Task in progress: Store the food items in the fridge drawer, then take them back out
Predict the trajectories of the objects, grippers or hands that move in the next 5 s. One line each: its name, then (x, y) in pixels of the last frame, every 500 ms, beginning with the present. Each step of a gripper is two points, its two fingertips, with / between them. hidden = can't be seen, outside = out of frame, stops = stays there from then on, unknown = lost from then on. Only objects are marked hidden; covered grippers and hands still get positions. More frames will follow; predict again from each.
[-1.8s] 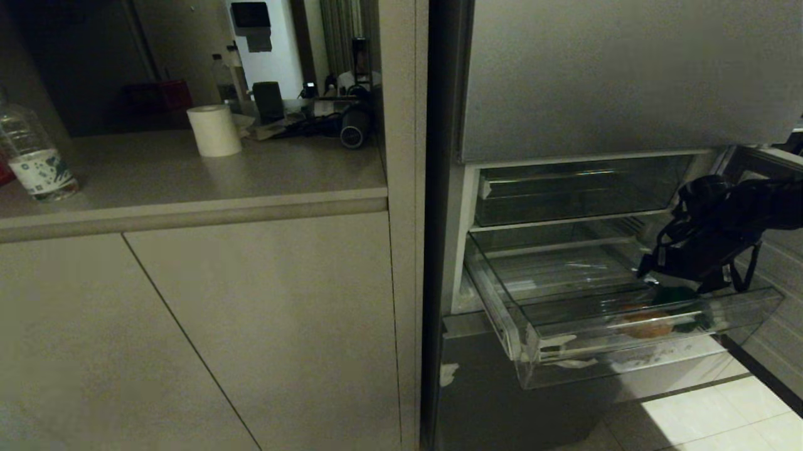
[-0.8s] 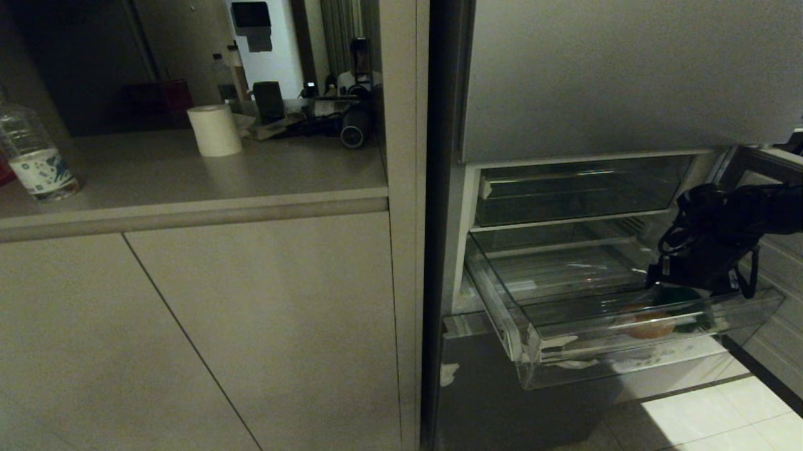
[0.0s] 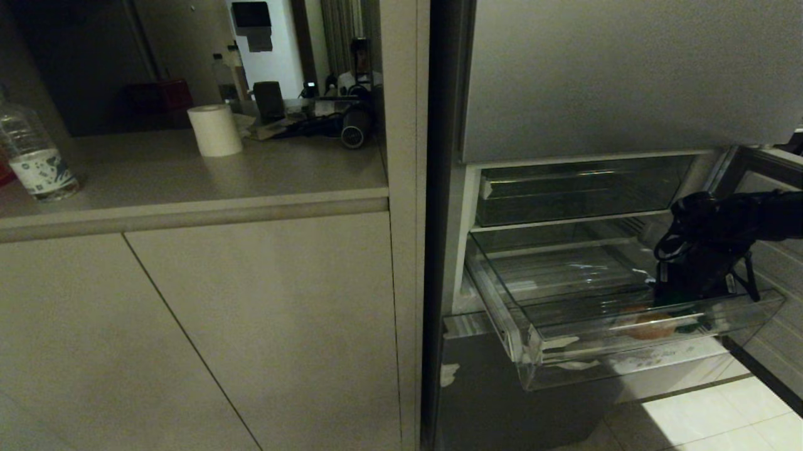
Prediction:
green bell pepper: (678, 307) (672, 290) (667, 272) (693, 259) (737, 254) hidden hidden hidden hidden hidden hidden
right gripper: (656, 308)/(698, 314) (649, 291)/(691, 292) (644, 271)/(687, 270) (666, 257)/(710, 254) (707, 241)/(755, 242) outside outside outside outside outside outside

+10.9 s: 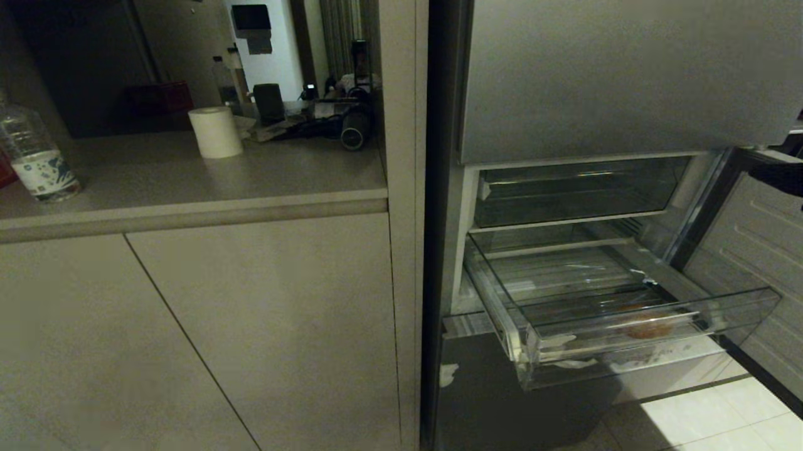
golden brown croissant: (646, 322) (646, 322) (646, 322) (646, 322) (651, 328) (667, 350) (679, 366) stops
clear plastic fridge drawer: (600, 302) (600, 302) (600, 302) (600, 302) (604, 308) (619, 329) (630, 345) stops
right gripper: (749, 170)/(802, 182) (757, 188)/(802, 203) (761, 213)/(802, 229) (768, 220)/(802, 235) (772, 229)/(802, 245) (762, 258)/(802, 276) (746, 284)/(796, 301) (711, 303)/(768, 311) (676, 322)/(741, 321) (659, 339)/(725, 335) (652, 358)/(715, 352)

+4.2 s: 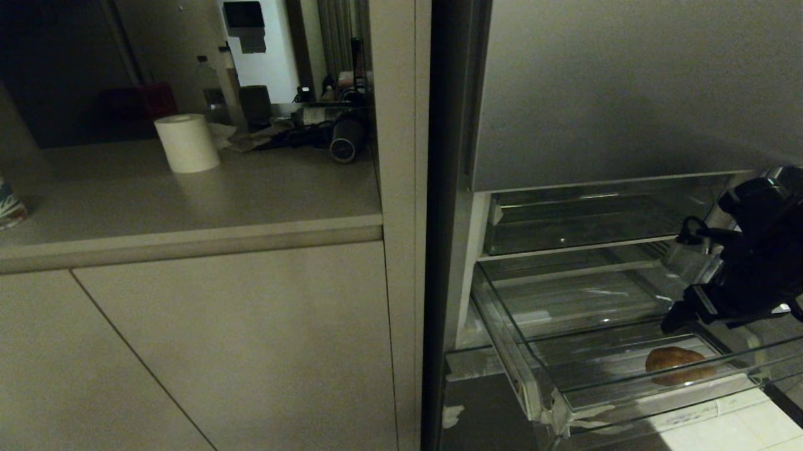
golden brown croissant: (679, 366) (679, 366) (679, 366) (681, 367) (684, 367) (688, 365) (696, 338) (732, 309) (783, 286) hidden hidden
clear plastic fridge drawer: (630, 345) (630, 345) (630, 345) (630, 345) (630, 345) (630, 345) (630, 345) (630, 345) (630, 345) (629, 345) (577, 334)
right gripper: (662, 330)/(730, 324) (657, 346)/(722, 342) (649, 366)/(710, 360) (649, 370)/(712, 365) (648, 371)/(715, 364) (651, 369)/(713, 361) (659, 341)/(722, 333) (689, 309)/(754, 300) (740, 291)/(802, 277) outside outside

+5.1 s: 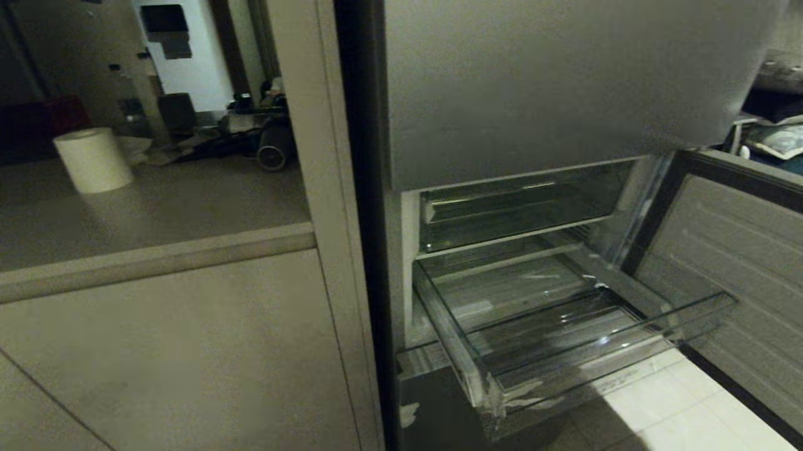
clear plastic fridge drawer: (556, 330) (436, 319) (413, 318) stops

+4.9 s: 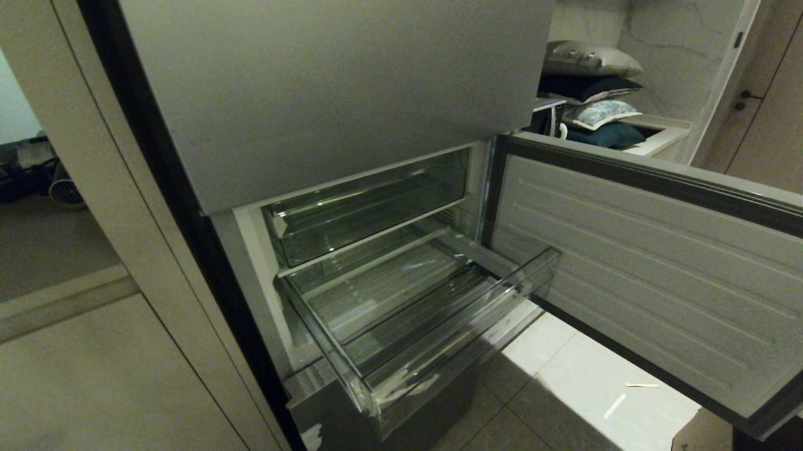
clear plastic fridge drawer: (413, 318) (413, 318) (413, 318) (413, 318) (413, 318) (413, 318) (413, 318) (410, 315) (397, 298) (380, 277) (366, 259)
right gripper: outside outside outside outside outside (639, 320)/(642, 317) (561, 295)/(564, 292) (521, 291)/(524, 287) (495, 275)/(498, 271) (473, 266)/(477, 262) (462, 265)/(465, 262)

